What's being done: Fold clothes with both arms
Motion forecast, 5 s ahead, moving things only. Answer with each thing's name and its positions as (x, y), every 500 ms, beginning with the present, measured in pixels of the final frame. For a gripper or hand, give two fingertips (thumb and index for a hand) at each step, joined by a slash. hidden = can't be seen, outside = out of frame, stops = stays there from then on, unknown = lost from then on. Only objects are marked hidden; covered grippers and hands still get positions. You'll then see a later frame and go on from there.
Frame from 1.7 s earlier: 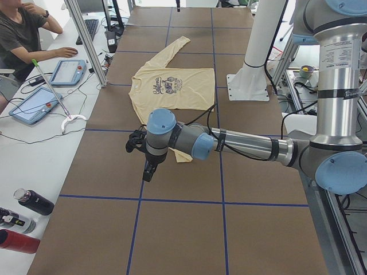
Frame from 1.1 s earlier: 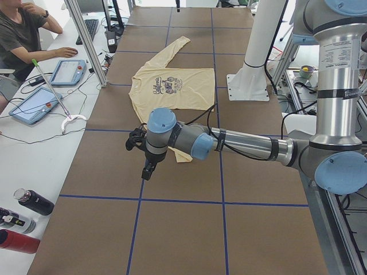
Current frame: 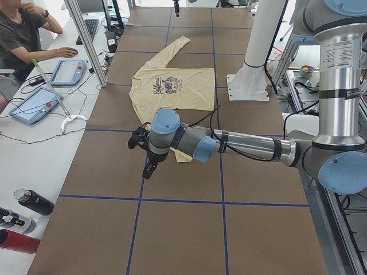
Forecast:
robot's right gripper: (178, 17)/(176, 13) (175, 24)/(175, 20) (177, 31)/(178, 28) (182, 35)/(182, 31) (183, 37)/(183, 33) (183, 38)/(183, 34) (183, 38)/(183, 35) (183, 37)/(183, 37) (183, 36)/(183, 36) (176, 38)/(176, 38) (166, 41)/(166, 41)

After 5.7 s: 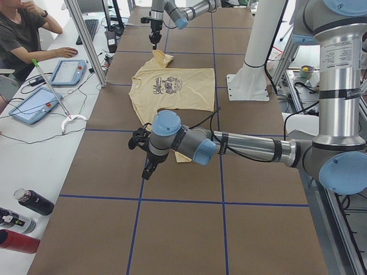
robot's left gripper: (147, 176)/(158, 160) (148, 177)/(158, 160) (148, 178)/(158, 161) (148, 179)/(159, 162) (149, 180)/(159, 163) (149, 180)/(159, 163) (149, 180)/(159, 163) (149, 179)/(159, 162) (151, 167)/(158, 150) (162, 158)/(167, 142) (174, 161)/(179, 148)
robot's right gripper: (155, 50)/(156, 50) (148, 56)/(148, 56) (148, 66)/(148, 66) (148, 72)/(148, 72) (151, 80)/(151, 80) (148, 84)/(148, 84) (149, 87)/(149, 87) (147, 88)/(151, 85) (153, 72)/(159, 70) (157, 54)/(163, 53) (158, 50)/(164, 49)

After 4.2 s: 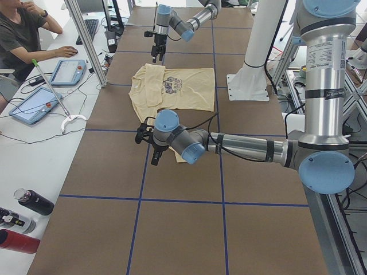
hand on the left: (22, 6)/(18, 5) (22, 6)/(18, 5) (22, 6)/(18, 5) (22, 6)/(18, 5) (22, 6)/(18, 5) (22, 7)/(18, 5) (23, 7)/(19, 5) (35, 15)/(33, 15) (47, 23)/(48, 26) (60, 32)/(63, 38) (63, 33)/(66, 40)
hand on the right: (72, 48)/(77, 50) (72, 48)/(78, 50) (72, 48)/(78, 50) (73, 48)/(78, 50) (73, 48)/(79, 50) (73, 48)/(79, 50) (73, 48)/(79, 50) (69, 45)/(75, 47) (64, 41)/(71, 42) (59, 37)/(67, 38) (59, 36)/(67, 37)
robot's left gripper: (154, 162)/(160, 146) (165, 158)/(170, 143) (179, 162)/(183, 149) (186, 162)/(189, 151) (188, 162)/(191, 154) (189, 158)/(189, 158) (190, 137)/(190, 137) (178, 100)/(178, 100) (164, 82)/(164, 82) (156, 71)/(156, 71) (151, 63)/(151, 63)
robot's right gripper: (154, 65)/(160, 63) (158, 52)/(163, 50) (158, 49)/(163, 48) stops

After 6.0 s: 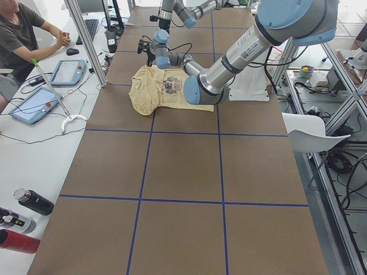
hand on the right: (61, 34)/(69, 36) (63, 34)/(70, 34) (64, 34)/(71, 34) (64, 47)/(70, 48) (65, 50)/(70, 53) (66, 39)/(73, 42) (67, 37)/(74, 39) stops
robot's left gripper: (148, 64)/(148, 64) (152, 60)/(152, 60) (153, 58)/(153, 58) (151, 59)/(151, 58) (150, 62)/(152, 53) (156, 69)/(159, 58) (168, 73)/(171, 61) (184, 73)/(186, 60) (185, 74)/(187, 61) stops
robot's right gripper: (158, 46)/(164, 45) (157, 45)/(163, 43) (157, 44)/(163, 43) (156, 44)/(162, 43) (156, 40)/(162, 39) (166, 40)/(172, 39) (183, 50)/(189, 48) (202, 60)/(208, 59) (211, 70)/(216, 67) (207, 70)/(212, 67) (206, 69)/(212, 67)

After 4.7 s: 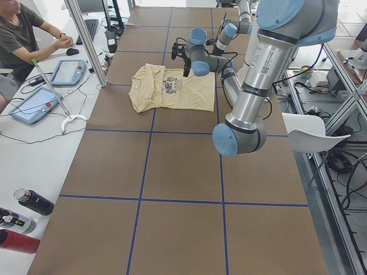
robot's left gripper: (184, 75)/(187, 62) (184, 76)/(186, 63) (184, 77)/(186, 64) (184, 77)/(186, 64) (184, 78)/(186, 65) (186, 84)/(185, 72) (202, 94)/(199, 82) (214, 103)/(211, 95) (216, 108)/(214, 101) (215, 109)/(212, 103) (212, 111)/(210, 105)

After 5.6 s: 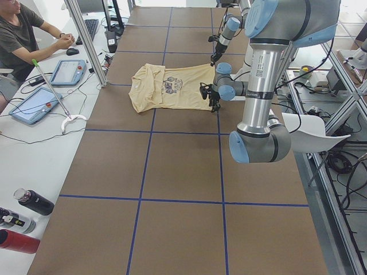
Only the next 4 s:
yellow long-sleeve shirt: (170, 88) (170, 88) (170, 86) (169, 86) (168, 86) (167, 86) (165, 87) (163, 87) (161, 88)
robot's left gripper: (212, 112)/(210, 106) (211, 108)/(211, 108) (212, 101)/(212, 101) (218, 93)/(218, 93) (218, 87)/(218, 87) (201, 81)/(201, 81) (188, 84)/(188, 84) (177, 85)/(176, 84) (163, 89)/(163, 89)
robot's right gripper: (211, 66)/(212, 66) (212, 66)/(212, 66) (212, 65)/(212, 65) (215, 61)/(216, 60) (215, 58)/(216, 58) (202, 52)/(203, 52) (188, 45)/(188, 45) (175, 44)/(175, 44) (166, 50)/(166, 50)

